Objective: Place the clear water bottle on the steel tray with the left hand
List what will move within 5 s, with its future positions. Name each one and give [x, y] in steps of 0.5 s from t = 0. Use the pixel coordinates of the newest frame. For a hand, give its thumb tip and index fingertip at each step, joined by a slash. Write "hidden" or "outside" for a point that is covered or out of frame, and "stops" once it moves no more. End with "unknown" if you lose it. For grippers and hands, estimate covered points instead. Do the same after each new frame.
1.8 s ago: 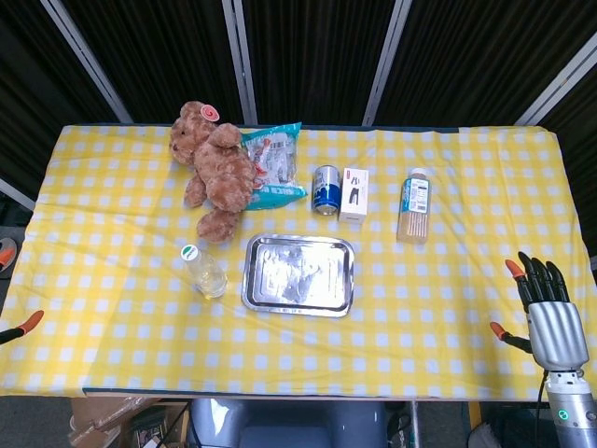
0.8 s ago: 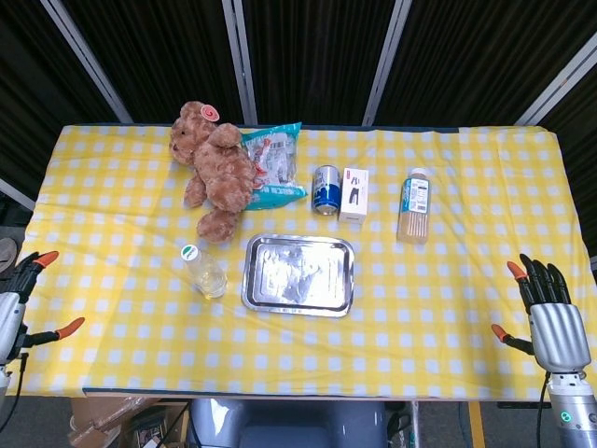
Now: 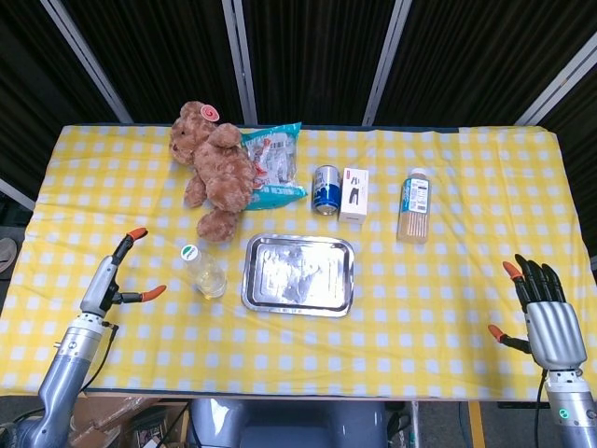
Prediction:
clear water bottle: [205, 273] [205, 273] [205, 273] [205, 271] [203, 268] [229, 263] [250, 248] [255, 240] [243, 245] [239, 249] [209, 245]
left robot hand: [166, 287]/[146, 231] [189, 291]/[174, 235] [210, 294]/[198, 242] [217, 288]/[210, 248] [217, 277]/[214, 253] [243, 276]/[240, 247] [266, 264]/[263, 233] [273, 258]/[270, 225] [259, 262]/[255, 233] [255, 266]/[252, 233] [227, 261]/[224, 229]

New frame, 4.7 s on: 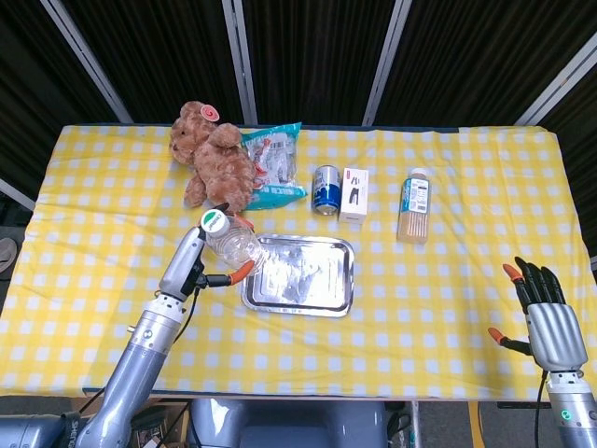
clear water bottle: [234, 243] [193, 246] [194, 245] [266, 256] [262, 261] [180, 250] [167, 246] [245, 251] [275, 253] [283, 260] [285, 267]
left robot hand: [254, 261]/[253, 227] [210, 261]/[204, 231] [209, 259]/[205, 231] [280, 272]/[279, 244] [275, 277]/[275, 247] [197, 263]/[195, 234] [185, 259]/[182, 231] [259, 266]/[256, 239] [288, 267]/[285, 243] [295, 272]/[294, 248] [299, 282]/[298, 254]

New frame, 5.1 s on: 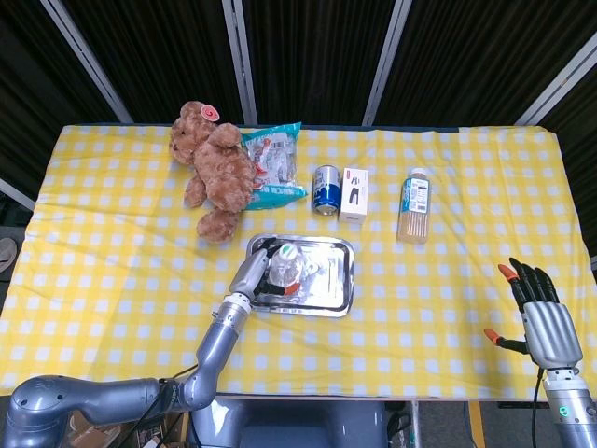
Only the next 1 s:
left robot hand: [299, 284]/[298, 256] [298, 297]/[298, 246] [263, 292]/[257, 231]

